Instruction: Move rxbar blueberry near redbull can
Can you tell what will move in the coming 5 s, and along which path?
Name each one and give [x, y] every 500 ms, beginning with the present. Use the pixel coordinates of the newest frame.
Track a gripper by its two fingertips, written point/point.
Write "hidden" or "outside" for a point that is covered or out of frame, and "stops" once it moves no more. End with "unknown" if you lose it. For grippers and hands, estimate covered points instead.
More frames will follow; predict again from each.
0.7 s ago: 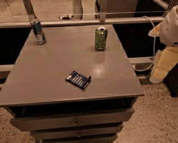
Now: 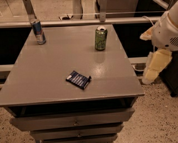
dark blue rxbar blueberry bar: [78, 80] [78, 80] [78, 80] [78, 80] [78, 80] [78, 80] [79, 78] [81, 74] [82, 71] [86, 61] [83, 58]
robot gripper: [145, 82]/[141, 37] [121, 87]/[121, 48] [97, 92]/[101, 59] [89, 93]/[94, 60] [84, 96]/[90, 62] [80, 91]/[85, 70] [80, 86]/[83, 71] [82, 81]/[84, 68] [83, 75]/[85, 65] [87, 65]/[89, 55] [84, 62]/[86, 53]

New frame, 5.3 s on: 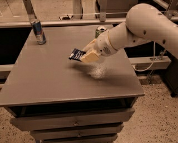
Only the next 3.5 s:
dark blue rxbar blueberry bar: [80, 56] [73, 50] [65, 43] [57, 42] [50, 41] [49, 43] stops
robot gripper: [81, 59]/[83, 51] [73, 53]/[75, 45] [65, 46]/[68, 40] [57, 44]/[60, 39] [49, 43]/[52, 37] [47, 45]/[53, 37] [49, 49]/[60, 36] [51, 52]/[66, 35]

